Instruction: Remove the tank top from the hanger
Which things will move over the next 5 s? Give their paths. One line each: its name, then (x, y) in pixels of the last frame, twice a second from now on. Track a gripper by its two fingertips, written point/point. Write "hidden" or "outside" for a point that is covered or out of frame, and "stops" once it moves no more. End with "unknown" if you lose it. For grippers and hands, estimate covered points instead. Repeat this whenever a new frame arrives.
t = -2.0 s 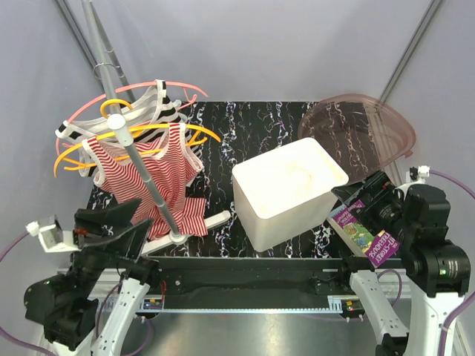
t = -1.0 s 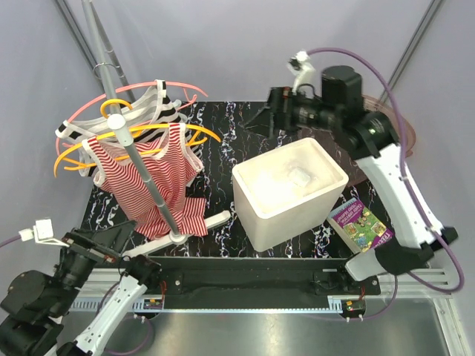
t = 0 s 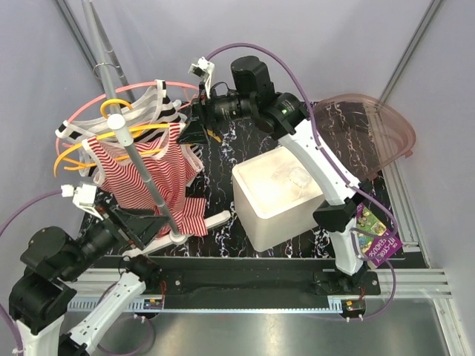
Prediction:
red and white striped tank top: (152, 182) (148, 175) (140, 171) (128, 167) (131, 176) (138, 188) (147, 192) (157, 194) (160, 194) (164, 194) (166, 193)
yellow plastic hanger: (134, 139) (129, 121) (110, 122) (97, 113) (103, 125) (117, 142) (138, 149) (156, 153) (160, 153) (165, 155) (170, 153)
robot's left gripper: (155, 211)/(168, 216) (169, 211)/(178, 219) (168, 210)/(171, 220) (183, 197)/(186, 204) (191, 184)/(192, 192) (195, 182)/(194, 192) (135, 205)/(138, 208) (106, 187)/(117, 178) (113, 176)/(128, 166) (112, 173)/(129, 161) (113, 168)/(115, 167)
robot's right gripper: (176, 142)/(183, 128) (170, 136)/(170, 134) (155, 139)/(155, 137) (148, 133)/(149, 131) (147, 141)/(147, 139) (156, 157)/(157, 156) (173, 158)/(173, 156) (192, 163)/(192, 162) (196, 165)/(196, 164) (201, 166)/(201, 164) (206, 164)/(206, 162)

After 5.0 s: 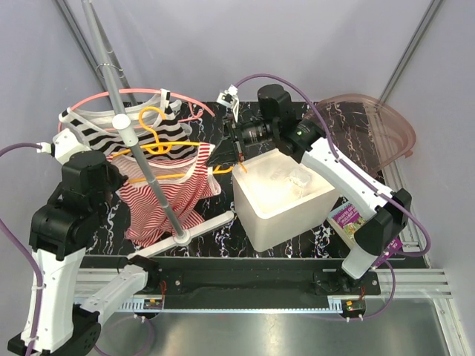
red and white striped tank top: (166, 193) (166, 188) (168, 188) (178, 187) (190, 185) (194, 194) (193, 199) (193, 200) (193, 200) (191, 202) (187, 205)
yellow plastic hanger: (170, 153) (177, 148) (180, 148) (176, 131) (172, 124) (171, 144) (164, 159) (157, 156) (158, 156) (155, 162) (143, 168)
robot's left gripper: (113, 168)/(115, 167) (97, 166)/(97, 166) (93, 174)/(93, 174) (114, 188)/(114, 188) (116, 191)/(130, 176) (103, 188)/(125, 176) (103, 175)/(126, 159) (124, 186)/(121, 163) (121, 171)/(111, 150) (119, 162)/(112, 147) (106, 154)/(105, 153)
robot's right gripper: (206, 164)/(206, 162) (216, 161)/(216, 159) (223, 160)/(223, 159) (221, 149)/(221, 147) (216, 142)/(216, 140) (215, 155)/(215, 153) (204, 163)/(203, 162) (197, 160)/(197, 158) (195, 164)/(195, 162) (195, 169)/(195, 167) (187, 169)/(187, 166)

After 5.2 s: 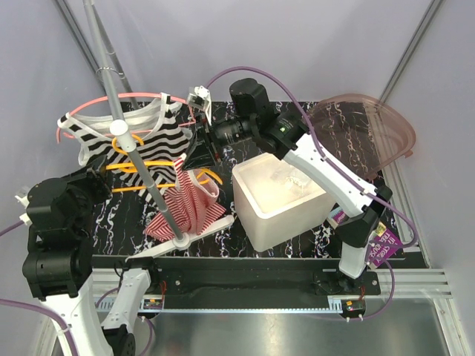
red and white striped tank top: (186, 205) (188, 206) (191, 210) (194, 215) (194, 215) (194, 215) (194, 215) (194, 215) (191, 218) (189, 219) (188, 215)
yellow plastic hanger: (140, 169) (121, 170) (100, 158) (103, 140) (124, 139) (117, 131) (131, 133) (141, 130) (131, 133) (132, 131) (125, 134)
robot's left gripper: (104, 158)/(103, 158) (75, 155)/(75, 155) (48, 156)/(47, 155) (73, 117)/(73, 116) (88, 140)/(83, 128) (76, 178)/(79, 156) (109, 189)/(123, 177) (117, 194)/(133, 187) (114, 204)/(130, 199) (100, 213)/(116, 209) (101, 207)/(117, 201)
robot's right gripper: (181, 168)/(182, 162) (179, 163)/(189, 148) (184, 163)/(200, 148) (188, 166)/(204, 151) (190, 176)/(207, 161) (187, 202)/(205, 183) (204, 200)/(224, 181) (204, 231)/(217, 206) (191, 236)/(202, 211) (195, 235)/(202, 210) (196, 236)/(202, 212)

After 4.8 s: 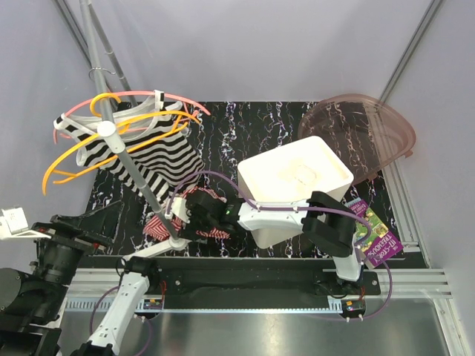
red and white striped tank top: (188, 215) (187, 214) (192, 212) (203, 195) (233, 168) (309, 91) (348, 120) (357, 148) stops
yellow plastic hanger: (121, 136) (135, 131) (126, 132) (133, 127) (129, 132) (135, 130) (134, 128) (134, 132) (134, 130) (133, 128) (137, 130)
robot's left gripper: (103, 207)/(119, 201) (98, 209)/(113, 202) (104, 216)/(116, 207) (114, 205)/(126, 195) (119, 194)/(132, 183) (128, 194)/(139, 183) (118, 194)/(131, 184) (117, 196)/(131, 187) (126, 208)/(136, 197) (129, 223)/(138, 211) (135, 230)/(143, 216)
robot's right gripper: (194, 235)/(200, 210) (198, 231)/(202, 215) (204, 214)/(204, 214) (210, 191)/(210, 191) (239, 162)/(239, 162) (324, 71)/(324, 71) (373, 94)/(378, 97) (355, 97)/(380, 108) (253, 62)/(273, 53) (190, 99)/(197, 86) (176, 110)/(182, 99)

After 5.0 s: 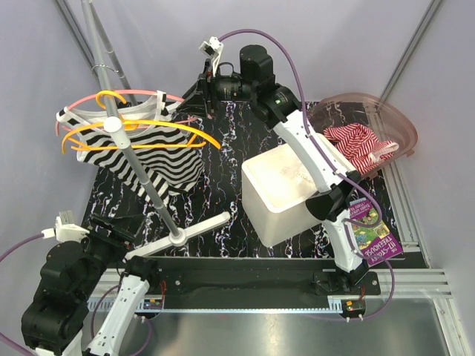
black and white striped tank top: (139, 146) (139, 147) (132, 146) (120, 149) (140, 162) (161, 171) (176, 173) (180, 180) stops
pink hanger with metal hook: (130, 103) (129, 104) (119, 99) (108, 99) (130, 121) (166, 131) (183, 131) (190, 145) (192, 148) stops
robot's left gripper: (135, 230)/(143, 216) (145, 229)/(155, 214) (149, 225)/(160, 211) (150, 225)/(161, 212) (155, 233)/(164, 218) (158, 232)/(161, 216) (159, 201)/(158, 185) (156, 181)/(154, 165) (140, 169)/(139, 153) (143, 165)/(144, 154) (143, 162)/(143, 160)
robot's right gripper: (176, 111)/(182, 99) (173, 114)/(175, 109) (164, 116)/(165, 114) (150, 120)/(151, 117) (163, 138)/(164, 137) (200, 143)/(201, 142) (217, 149)/(218, 148) (224, 160)/(225, 160) (226, 164)/(227, 163) (227, 165)/(228, 165) (229, 166)/(230, 166)

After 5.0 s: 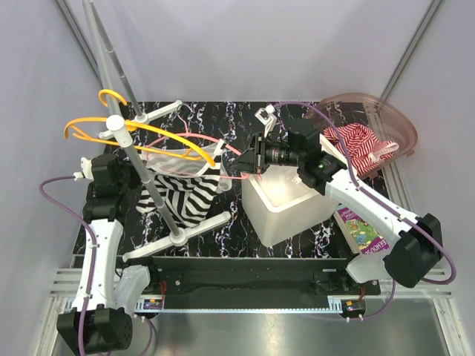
black and white striped tank top: (182, 182) (182, 182) (181, 182) (182, 183) (187, 185) (189, 195) (185, 200) (184, 199) stops
pink hanger with metal hook: (193, 151) (198, 154) (200, 153) (197, 143) (189, 143) (188, 164) (183, 177) (178, 170) (171, 163) (165, 156) (164, 155)
robot's left gripper: (143, 163)/(143, 161) (126, 158)/(126, 158) (124, 170)/(124, 170) (135, 181)/(135, 181) (141, 193)/(144, 180) (154, 180)/(150, 165) (156, 166)/(149, 152) (149, 148)/(149, 148) (139, 138)/(139, 137) (130, 130)/(130, 130) (132, 131)/(131, 130)
robot's right gripper: (229, 167)/(230, 166) (235, 171)/(236, 171) (238, 171)/(239, 170) (232, 160)/(232, 159) (224, 157)/(225, 156) (220, 175)/(221, 174) (215, 186)/(216, 185) (212, 185)/(213, 184) (206, 175)/(213, 167) (193, 152)/(203, 148) (191, 148)/(196, 147)

